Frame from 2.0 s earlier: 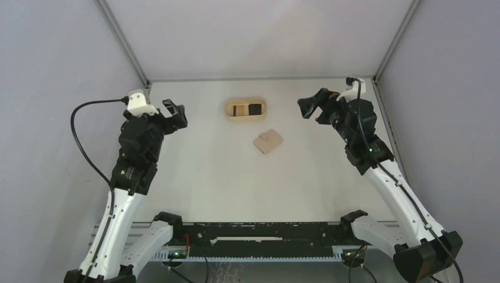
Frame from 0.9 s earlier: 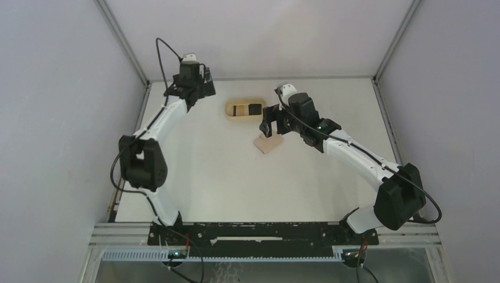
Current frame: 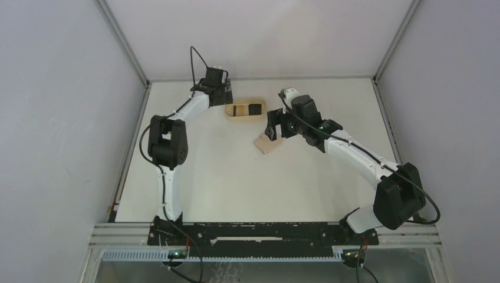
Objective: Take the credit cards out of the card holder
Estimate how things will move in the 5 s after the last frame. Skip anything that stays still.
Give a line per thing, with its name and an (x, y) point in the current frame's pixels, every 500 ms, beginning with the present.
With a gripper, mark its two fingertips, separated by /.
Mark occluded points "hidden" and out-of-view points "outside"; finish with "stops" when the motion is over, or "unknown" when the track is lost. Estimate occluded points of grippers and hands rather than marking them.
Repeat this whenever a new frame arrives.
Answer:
oval tan tray with cards: (245, 109) (245, 109) (244, 110) (241, 123) (240, 129) stops
robot's left gripper: (215, 103)/(229, 101) (218, 113)/(229, 111) (222, 116)/(228, 116) (222, 125)/(222, 125) (219, 131)/(222, 131) (210, 126)/(226, 123) (202, 111)/(222, 106) (210, 121)/(228, 119) (214, 116)/(231, 116) (214, 121)/(230, 118) (212, 120)/(228, 116)
robot's right gripper: (267, 132)/(285, 126) (269, 132)/(287, 126) (269, 132)/(287, 127) (267, 137)/(285, 131) (263, 144)/(281, 138) (262, 145)/(279, 139) (261, 146)/(276, 141) (262, 150)/(276, 146) (260, 131)/(271, 127) (263, 135)/(273, 132) (262, 138)/(269, 135)

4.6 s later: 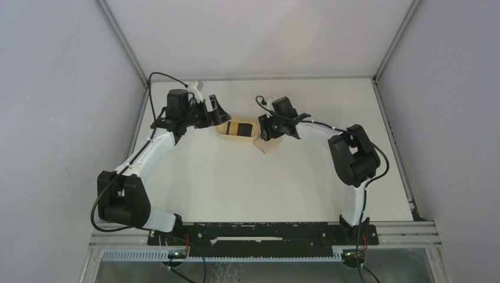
beige card holder with blue sleeves: (268, 141) (270, 144) (272, 147) (267, 148) (249, 152) (265, 141) (252, 138) (261, 139) (258, 137) (257, 153) (270, 140)
robot's left gripper: (214, 120)/(229, 117) (212, 120)/(228, 116) (213, 125)/(229, 121) (233, 145)/(248, 144) (229, 148)/(245, 148) (227, 149)/(240, 156) (242, 141)/(255, 149) (257, 138)/(257, 138) (254, 131)/(254, 131) (255, 152)/(255, 152) (255, 159)/(256, 159)
robot's right gripper: (262, 137)/(271, 133) (263, 137)/(269, 134) (269, 136)/(269, 136) (266, 140)/(266, 140) (255, 140)/(255, 140) (259, 121)/(259, 121) (256, 122)/(256, 122) (270, 96)/(278, 110) (263, 154)/(280, 136) (268, 148)/(284, 127) (267, 135)/(268, 133)

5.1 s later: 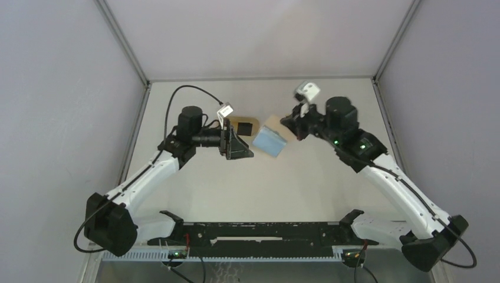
beige card holder with blue sleeves: (274, 136) (277, 124) (283, 121) (291, 123) (287, 125) (269, 150) (259, 164) (253, 172) (256, 168) stops
robot's left gripper: (250, 147)/(254, 154) (255, 125)/(257, 133) (269, 115)/(267, 124) (287, 116)/(283, 125) (278, 121)/(278, 121) (256, 144)/(256, 144) (243, 163)/(243, 163) (242, 162)/(242, 162) (236, 155)/(246, 153) (235, 162)/(243, 158) (243, 163)/(245, 160)
robot's right gripper: (281, 121)/(281, 121) (289, 104)/(289, 104) (292, 100)/(292, 100) (293, 101)/(293, 101) (303, 99)/(303, 99) (275, 135)/(284, 135) (262, 151)/(272, 149) (261, 164)/(269, 163) (268, 162)/(268, 162) stops

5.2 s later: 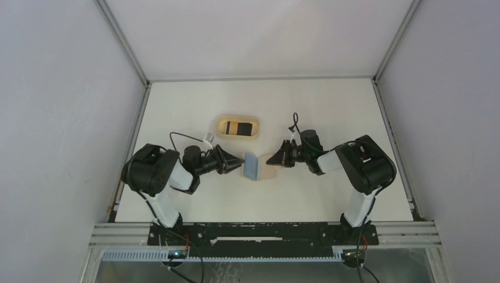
beige card holder with blue sleeves: (259, 167) (259, 167) (259, 167) (259, 167) (259, 168) (255, 164) (243, 166) (241, 169) (240, 169) (243, 167) (245, 165)
robot's left gripper: (243, 162)/(244, 160) (244, 160)/(245, 158) (244, 162)/(245, 160) (244, 162)/(244, 162) (245, 162)/(245, 162) (240, 158)/(240, 158) (230, 158)/(230, 158) (225, 163)/(225, 163) (222, 168)/(222, 168) (226, 165)/(226, 165) (228, 164)/(228, 164)
robot's right gripper: (267, 162)/(267, 162) (267, 162)/(267, 162) (267, 162)/(267, 162) (267, 163)/(267, 163) (264, 162)/(269, 163) (259, 150)/(269, 149) (264, 150)/(276, 150) (267, 147)/(279, 147) (247, 158)/(257, 155) (245, 164)/(256, 165) (250, 164)/(262, 165)

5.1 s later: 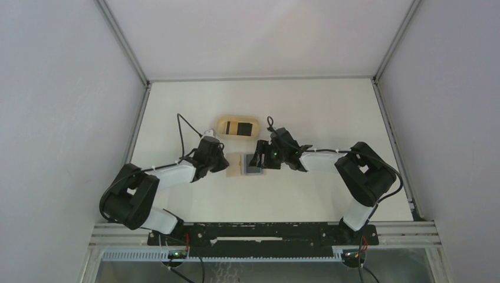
robot's right gripper: (250, 165)/(262, 166) (238, 163)/(249, 164) (231, 160)/(241, 160) (248, 149)/(258, 151) (251, 161)/(262, 162) (255, 160)/(266, 161) (256, 159)/(268, 161) (258, 158)/(270, 160) (258, 163)/(270, 164) (261, 161)/(275, 161) (257, 165)/(270, 165)

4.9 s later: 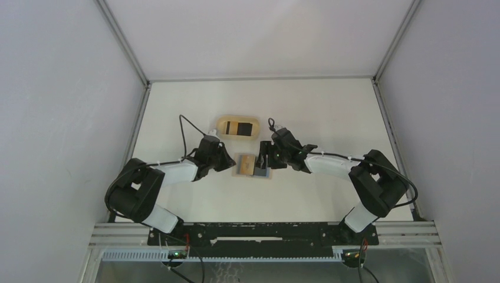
robot's right gripper: (257, 165)/(269, 165) (256, 168)/(268, 167) (246, 163)/(258, 162) (249, 157)/(262, 156) (258, 163)/(271, 163) (254, 163)/(267, 164) (250, 163)/(263, 162) (244, 162)/(256, 161) (246, 162)/(256, 162) (250, 158)/(260, 160) (246, 161)/(255, 164)

